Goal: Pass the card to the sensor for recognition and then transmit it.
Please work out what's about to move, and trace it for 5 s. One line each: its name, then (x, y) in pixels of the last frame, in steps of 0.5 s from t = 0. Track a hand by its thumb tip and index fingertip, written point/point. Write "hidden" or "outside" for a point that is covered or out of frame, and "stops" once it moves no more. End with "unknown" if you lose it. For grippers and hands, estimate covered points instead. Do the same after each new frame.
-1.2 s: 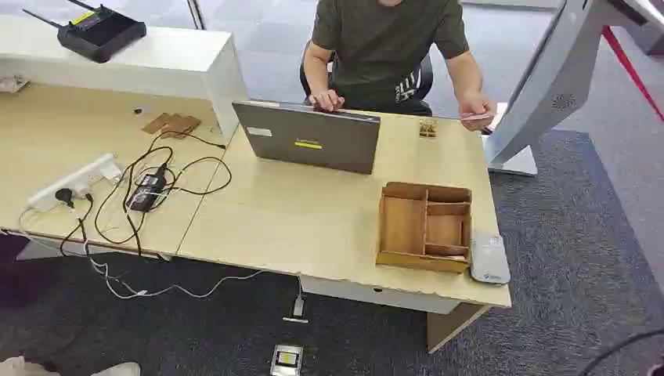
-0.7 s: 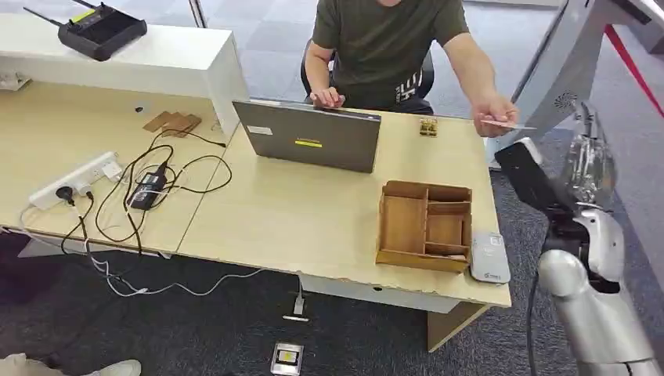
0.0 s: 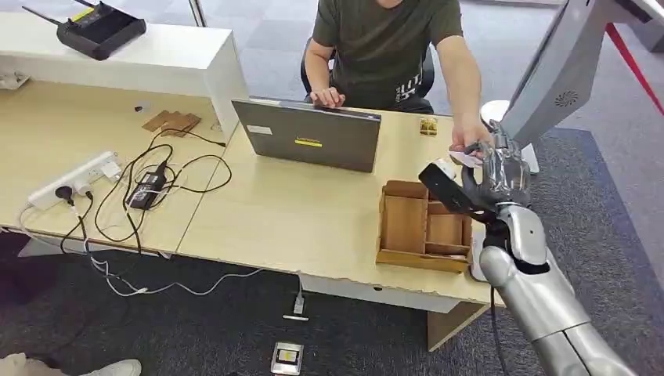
white card: (466, 159) (490, 190) (533, 233) (526, 269) (537, 257) (500, 193) (436, 169) (416, 166) (415, 133) (407, 115) (402, 122)
robot hand: (467, 166)/(472, 146) (493, 197)/(491, 183) (535, 240)/(535, 224) (528, 276)/(525, 262) (539, 263)/(535, 248) (496, 201)/(491, 187) (440, 176)/(432, 163) (419, 174)/(411, 162) (441, 186)/(445, 145) (457, 230)/(469, 167) (445, 268)/(449, 209)
human hand on the right: (470, 150)/(455, 153) (451, 140)/(445, 149) (427, 122)/(431, 135) (431, 122)/(434, 137) (431, 122)/(433, 137) (430, 122)/(432, 137) (414, 109)/(419, 120) (400, 126)/(409, 142) (402, 117)/(408, 131) (400, 108)/(406, 115) (392, 108)/(401, 118)

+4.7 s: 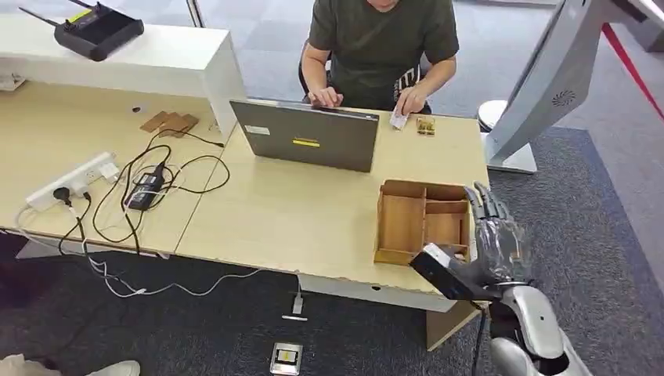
tan card: hidden (447, 257) (447, 257) (447, 257) (447, 257) (447, 257) (447, 257) (443, 258) (446, 226) (428, 182) (414, 154)
robot hand: (456, 254)/(468, 189) (440, 273)/(442, 219) (437, 277)/(439, 228) (437, 277)/(440, 228) (435, 273)/(438, 230) (433, 269)/(433, 238) (431, 264)/(428, 245) (437, 263)/(433, 252) (455, 232)/(448, 223) (442, 188)/(431, 182) (426, 161)/(413, 158)
human hand on the right: (396, 110)/(404, 115) (394, 109)/(403, 121) (404, 116)/(415, 132) (408, 117)/(415, 133) (407, 117)/(413, 133) (407, 117)/(413, 133) (408, 117)/(414, 133) (408, 117)/(414, 133) (408, 117)/(414, 133) (410, 108)/(417, 129) (406, 113)/(418, 133)

